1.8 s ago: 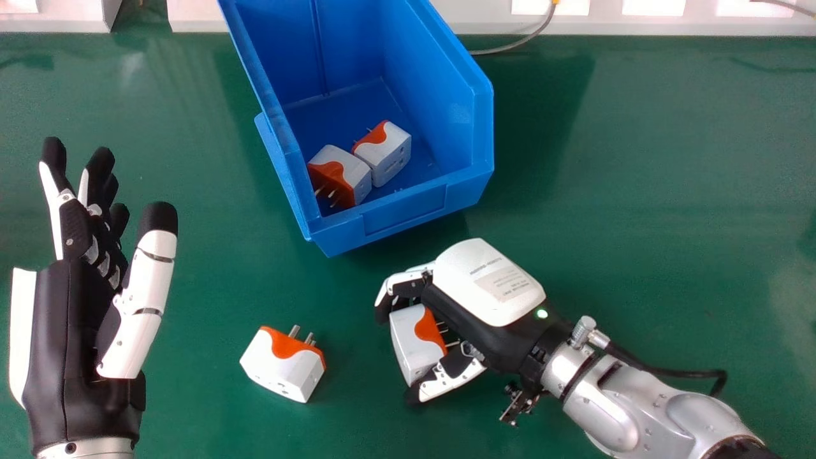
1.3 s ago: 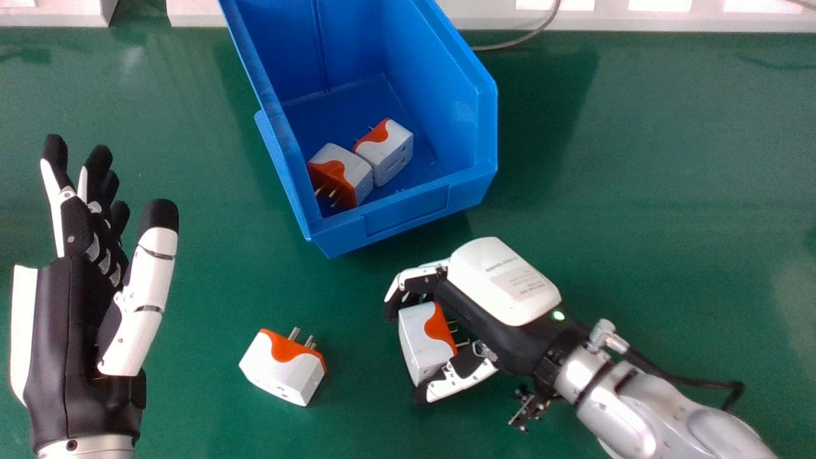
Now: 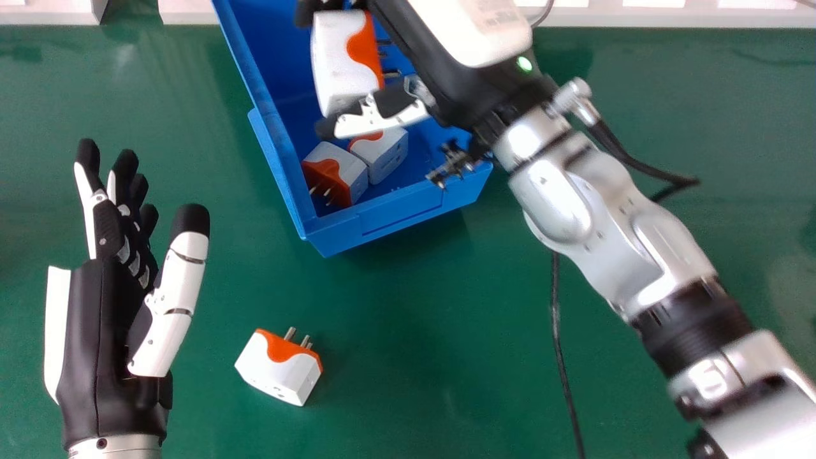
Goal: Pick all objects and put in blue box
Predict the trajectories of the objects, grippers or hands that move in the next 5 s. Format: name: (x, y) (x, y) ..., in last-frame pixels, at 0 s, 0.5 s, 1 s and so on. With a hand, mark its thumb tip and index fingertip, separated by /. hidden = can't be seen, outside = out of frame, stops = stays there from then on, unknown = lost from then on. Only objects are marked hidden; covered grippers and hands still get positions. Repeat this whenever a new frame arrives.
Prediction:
white and orange plug adapter: (348, 61) (314, 52) (327, 74) (341, 95) (350, 110) (356, 121) (361, 132) (365, 135) stops
white and orange plug adapter: (381, 152) (381, 152) (381, 152) (381, 152) (388, 154) (398, 157) (408, 160) (413, 162) stops
left robot hand: (192, 212)/(88, 145) (192, 219)/(87, 154) (188, 225)/(82, 160) (183, 231)/(78, 166) (181, 229)/(76, 164) (182, 222)/(76, 157) (182, 216)/(75, 149) (177, 222)/(70, 157) (168, 224)/(61, 161) (165, 224)/(59, 161) (155, 227)/(47, 164)
right robot hand: (323, 129)/(302, 18) (300, 116)/(274, 20) (316, 134)/(292, 45) (333, 151)/(309, 69) (340, 153)/(319, 62) (341, 146)/(323, 34) (342, 138)/(328, 6) (330, 147)/(351, 0) (399, 302)/(390, 96) (403, 421)/(353, 268) (366, 442)/(275, 315)

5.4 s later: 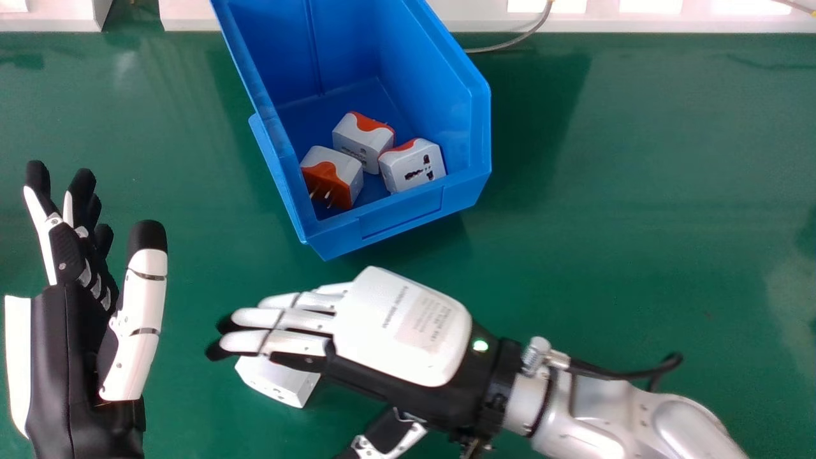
white and orange plug adapter: (281, 366) (281, 366) (281, 366) (281, 366) (281, 366) (279, 375) (288, 373) (302, 371) (342, 355) (378, 284) (383, 163)
left robot hand: (148, 228)/(37, 167) (147, 231)/(33, 171) (143, 231)/(28, 171) (139, 229)/(24, 168) (143, 228)/(25, 167) (145, 229)/(27, 171) (146, 229)/(28, 169) (150, 224)/(32, 161) (154, 216)/(40, 153) (158, 211)/(45, 148) (167, 212)/(52, 148)
right robot hand: (337, 458)/(212, 352) (297, 454)/(191, 334) (305, 426)/(201, 311) (311, 422)/(218, 317) (311, 428)/(228, 338) (309, 430)/(237, 362) (306, 430)/(242, 365) (313, 434)/(256, 362) (343, 424)/(294, 338) (368, 353)/(330, 261) (363, 229)/(339, 138)

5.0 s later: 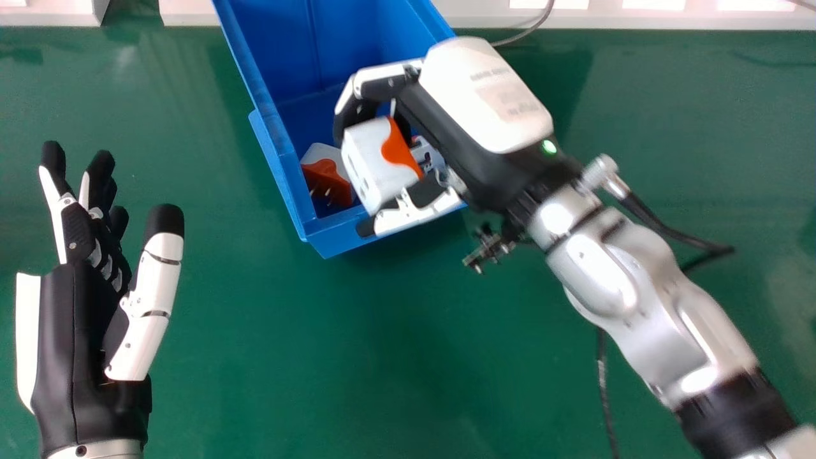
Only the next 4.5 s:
white and orange plug adapter: hidden (363, 139) (363, 139) (363, 139) (348, 134) (346, 136) (345, 137) stops
white and orange plug adapter: (383, 163) (335, 103) (343, 92) (361, 98) (377, 119) (380, 116) (382, 114) (382, 116) stops
left robot hand: (167, 212)/(52, 148) (167, 218)/(56, 153) (163, 236)/(54, 175) (168, 240)/(59, 179) (170, 240)/(60, 179) (174, 229)/(64, 164) (178, 218)/(68, 150) (172, 223)/(75, 156) (164, 232)/(83, 169) (159, 237)/(88, 176)
right robot hand: (363, 229)/(339, 138) (320, 166)/(297, 77) (331, 154)/(311, 74) (353, 158)/(330, 82) (347, 168)/(321, 15) (339, 158)/(340, 8) (331, 147)/(360, 1) (425, 167)/(453, 53) (544, 195)/(566, 120) (616, 212)/(634, 159)

